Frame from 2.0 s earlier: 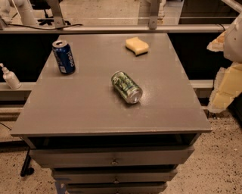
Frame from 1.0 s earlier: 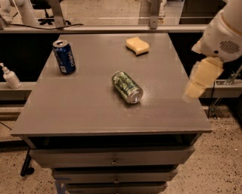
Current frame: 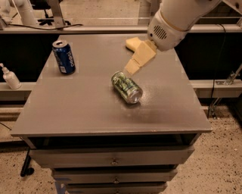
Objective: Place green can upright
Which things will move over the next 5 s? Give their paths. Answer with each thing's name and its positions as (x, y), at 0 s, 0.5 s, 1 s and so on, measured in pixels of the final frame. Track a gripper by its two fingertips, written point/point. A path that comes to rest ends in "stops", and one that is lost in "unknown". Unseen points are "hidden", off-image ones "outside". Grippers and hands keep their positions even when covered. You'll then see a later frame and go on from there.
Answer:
green can: (127, 87) (127, 87) (127, 87) (127, 87) (127, 87) (127, 87) (127, 87) (129, 84) (133, 75) (138, 62) (143, 48)
robot gripper: (127, 74)/(161, 48) (104, 75)/(149, 54) (96, 81)/(143, 62) (95, 90)/(140, 70) (98, 95)/(140, 75) (100, 94)/(142, 73) (106, 94)/(140, 76) (116, 89)/(135, 77) (121, 78)/(139, 67) (126, 62)/(139, 54) (130, 46)/(139, 40)

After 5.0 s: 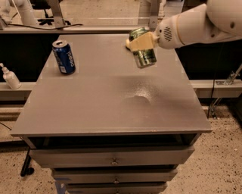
green can: (143, 48) (147, 39) (150, 37) (146, 36) (142, 40) (140, 47) (138, 54) (140, 58) (142, 60) (143, 61) (144, 61)
robot gripper: (130, 46)/(139, 40) (136, 37)/(143, 32) (138, 34)/(145, 30) (134, 35)/(143, 28) (132, 41)/(142, 30) (130, 50)/(141, 34) (130, 60)/(140, 41) (131, 62)/(142, 46) (133, 63)/(143, 48) (134, 64)/(145, 50) (134, 64)/(146, 51)

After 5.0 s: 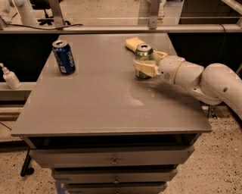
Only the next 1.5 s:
robot gripper: (134, 64)/(146, 51) (143, 64)/(161, 43) (152, 64)/(176, 36) (158, 64)/(186, 31)

